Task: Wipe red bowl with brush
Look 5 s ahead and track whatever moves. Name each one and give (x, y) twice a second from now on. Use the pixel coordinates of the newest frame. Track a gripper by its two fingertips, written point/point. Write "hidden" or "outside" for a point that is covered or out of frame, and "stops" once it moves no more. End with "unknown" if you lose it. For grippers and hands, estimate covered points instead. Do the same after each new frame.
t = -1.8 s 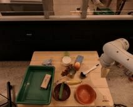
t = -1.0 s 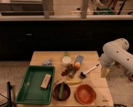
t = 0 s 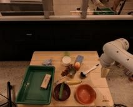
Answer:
robot's right gripper: (103, 77)/(99, 62) (103, 77)/(99, 62) (103, 77)/(99, 62) (103, 77)/(99, 62) (103, 77)/(99, 62) (103, 77)/(99, 62) (101, 76)/(97, 61) (98, 75)/(94, 61) (97, 74)/(92, 61) (96, 73)/(90, 61) (96, 73)/(89, 61)

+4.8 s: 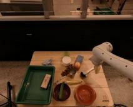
robot's right gripper: (96, 73)/(89, 61) (96, 72)/(89, 60) (97, 72)/(89, 61) (97, 71)/(89, 61) (97, 72)/(89, 62) (97, 73)/(89, 63) (98, 73)/(89, 63) (98, 73)/(90, 63) (97, 74)/(88, 64) (96, 75)/(87, 65) (93, 72)/(90, 70)

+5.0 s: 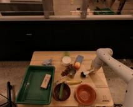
white brush with black bristles: (89, 72) (89, 73) (89, 75) (89, 76) (89, 77) (89, 78) (89, 80) (89, 81) (89, 82) (89, 84) (89, 85)
robot's right gripper: (93, 72)/(90, 70) (92, 68)/(92, 68) (92, 67)/(92, 66) (94, 67)/(93, 67) (93, 68)/(92, 67) (93, 69)/(92, 69) (93, 72)/(92, 71) (93, 74)/(93, 74) (94, 78)/(93, 77) (93, 80)/(93, 80) (94, 83)/(93, 82)

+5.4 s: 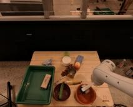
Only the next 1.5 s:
white brush with black bristles: (90, 86) (90, 87) (90, 88) (88, 90)
robot's right gripper: (94, 84)/(93, 83) (94, 85)/(94, 84) (94, 86)/(93, 85) (93, 88)/(92, 87)

